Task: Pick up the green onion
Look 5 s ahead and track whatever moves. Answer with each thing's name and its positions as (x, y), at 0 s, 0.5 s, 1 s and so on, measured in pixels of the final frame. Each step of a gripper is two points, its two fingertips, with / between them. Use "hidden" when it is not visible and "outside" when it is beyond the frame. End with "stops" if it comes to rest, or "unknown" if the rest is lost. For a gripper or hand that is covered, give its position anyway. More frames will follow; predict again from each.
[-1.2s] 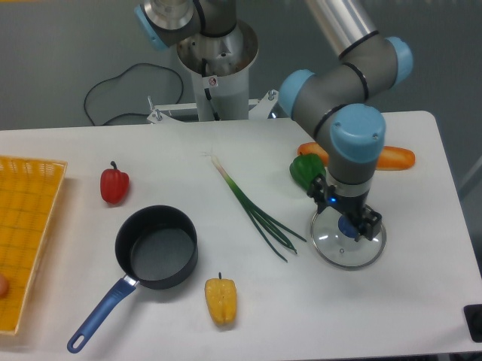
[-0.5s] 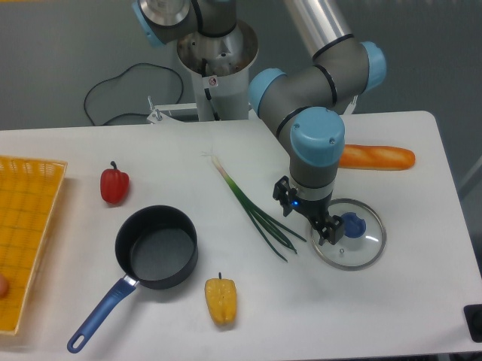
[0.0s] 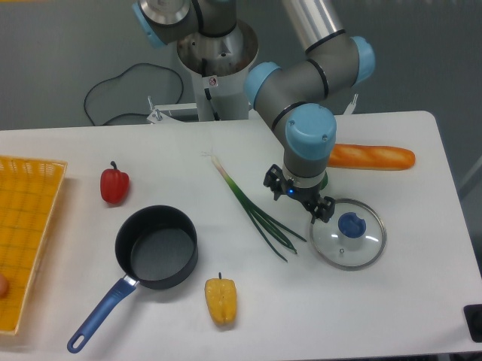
gripper: (314, 218)/(280, 197) (290, 209)/(253, 199) (276, 208)/(238, 202) (263, 199)/(226, 196) (260, 194)/(223, 192) (258, 195)/(222, 192) (258, 194)/(222, 191) (258, 197)/(223, 194) (260, 196)/(224, 193) (256, 196)/(223, 193) (252, 197)/(228, 194)

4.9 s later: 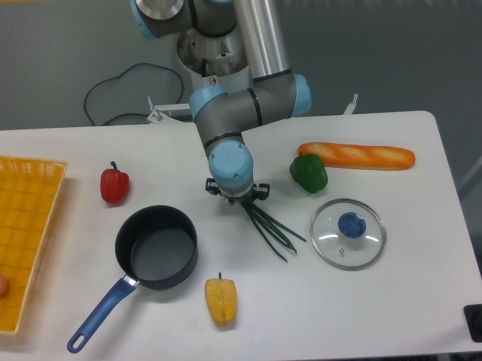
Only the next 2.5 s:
green onion: (255, 211) (253, 213) (242, 218) (246, 218) (251, 217) (255, 217)
gripper: (253, 197)/(227, 194) (250, 196)/(230, 194) (247, 197)/(241, 196) (251, 196)/(247, 195) (257, 188)/(253, 187) (266, 198)/(262, 196)

